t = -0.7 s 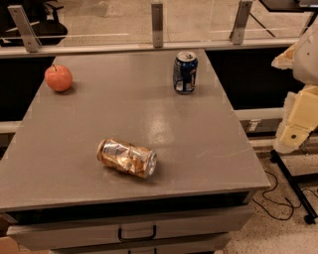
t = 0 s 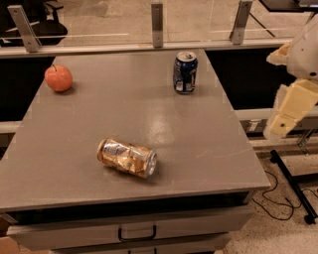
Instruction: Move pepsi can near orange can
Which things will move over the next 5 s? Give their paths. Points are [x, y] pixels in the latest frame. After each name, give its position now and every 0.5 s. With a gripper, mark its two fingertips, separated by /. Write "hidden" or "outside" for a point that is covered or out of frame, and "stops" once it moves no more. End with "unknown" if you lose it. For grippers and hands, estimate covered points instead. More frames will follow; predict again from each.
blue pepsi can: [185, 73] [185, 73] [185, 73] [185, 73] [185, 73] [185, 73] [184, 70] [183, 67] [177, 73] [169, 85] [160, 101]
robot gripper: [268, 135]/[268, 59] [241, 116]/[248, 52] [213, 96]/[228, 46] [190, 81]/[212, 42] [179, 77]/[198, 49] [174, 74]/[184, 57] [173, 68]/[180, 57] [172, 65]/[179, 54] [167, 71]/[174, 59] [159, 85]/[166, 67] [149, 104]/[156, 82]

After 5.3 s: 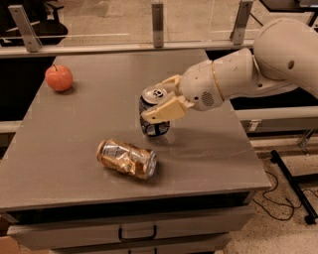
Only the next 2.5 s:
blue pepsi can: [155, 112] [149, 122] [146, 128] stops
robot gripper: [143, 116]/[151, 91] [137, 127]/[144, 101] [133, 133]/[141, 107] [137, 145]/[144, 101] [154, 135]/[161, 79] [168, 121]/[178, 60]

